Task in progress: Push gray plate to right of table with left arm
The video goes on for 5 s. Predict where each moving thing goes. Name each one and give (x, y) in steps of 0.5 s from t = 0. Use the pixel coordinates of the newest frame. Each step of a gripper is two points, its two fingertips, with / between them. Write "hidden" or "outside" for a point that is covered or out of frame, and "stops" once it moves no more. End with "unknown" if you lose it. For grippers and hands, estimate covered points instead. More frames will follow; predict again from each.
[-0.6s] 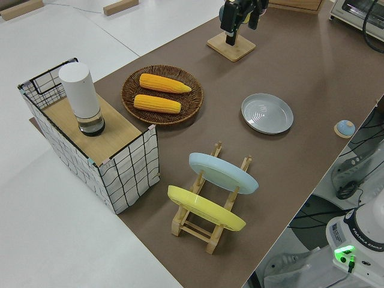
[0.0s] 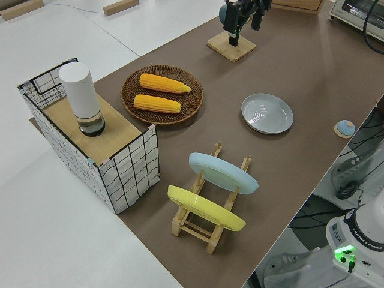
gray plate: (267, 113) (267, 113) (267, 113) (267, 113) (267, 113) (267, 113) (267, 113) (267, 112) (273, 104) (288, 91) (303, 76)
black robot gripper: (233, 46)/(255, 30) (234, 62)/(255, 46) (235, 78)/(254, 61) (236, 100)/(254, 83) (239, 119)/(255, 103) (244, 129)/(259, 114) (249, 135)/(261, 123) (254, 130)/(256, 127) (260, 121)/(263, 118) (276, 106)/(278, 103) (293, 90)/(295, 88)

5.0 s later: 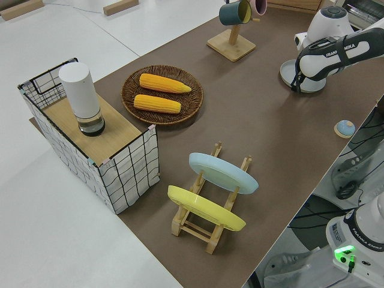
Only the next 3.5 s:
gray plate: (303, 76) (311, 69) (319, 61) (327, 55) stops
black robot gripper: (293, 90)/(295, 88) (303, 82)/(305, 80) (313, 75)/(315, 72) (322, 68)/(325, 65) (319, 73)/(327, 62) (307, 72)/(318, 60) (291, 70)/(304, 59) (273, 70)/(289, 58)

